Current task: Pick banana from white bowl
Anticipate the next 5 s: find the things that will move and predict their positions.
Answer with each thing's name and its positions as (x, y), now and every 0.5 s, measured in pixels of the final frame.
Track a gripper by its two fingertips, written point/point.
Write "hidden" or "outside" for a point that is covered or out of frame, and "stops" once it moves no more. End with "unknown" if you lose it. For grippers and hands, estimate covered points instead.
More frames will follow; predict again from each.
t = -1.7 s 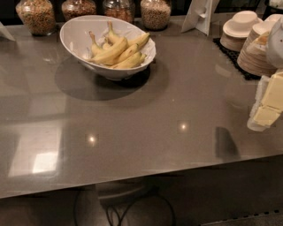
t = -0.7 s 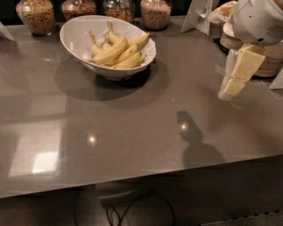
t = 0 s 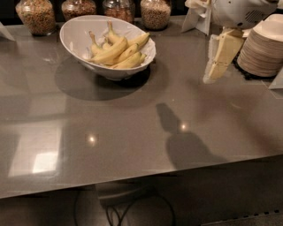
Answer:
robot gripper: (207, 81)/(187, 4) (196, 72)/(179, 1) (184, 62)/(169, 0) (172, 51)/(158, 0) (161, 44)/(146, 0) (141, 41)/(125, 0) (130, 44)/(113, 3) (122, 49)/(108, 12) (119, 53)/(108, 24) (116, 53)/(106, 27) (115, 55)/(105, 31)

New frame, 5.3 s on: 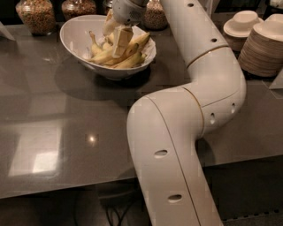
robot gripper: (116, 57)/(105, 34) (119, 58)/(108, 36) (121, 59)/(111, 39) (123, 58)/(113, 41) (122, 56)/(113, 41) (121, 57)/(112, 42) (120, 60)/(111, 44) (119, 60)/(110, 45) (119, 60)/(110, 46) stops

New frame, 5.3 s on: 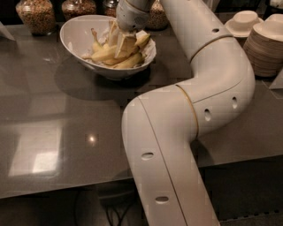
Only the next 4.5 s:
yellow banana: (107, 53) (107, 53) (107, 53) (110, 42) (120, 11) hidden hidden hidden hidden (167, 87)
robot gripper: (118, 57)/(111, 47) (118, 57)/(111, 47) (118, 57)/(111, 47) (122, 48)/(116, 37) (137, 20)/(132, 8) outside outside outside outside (170, 105)/(173, 84)

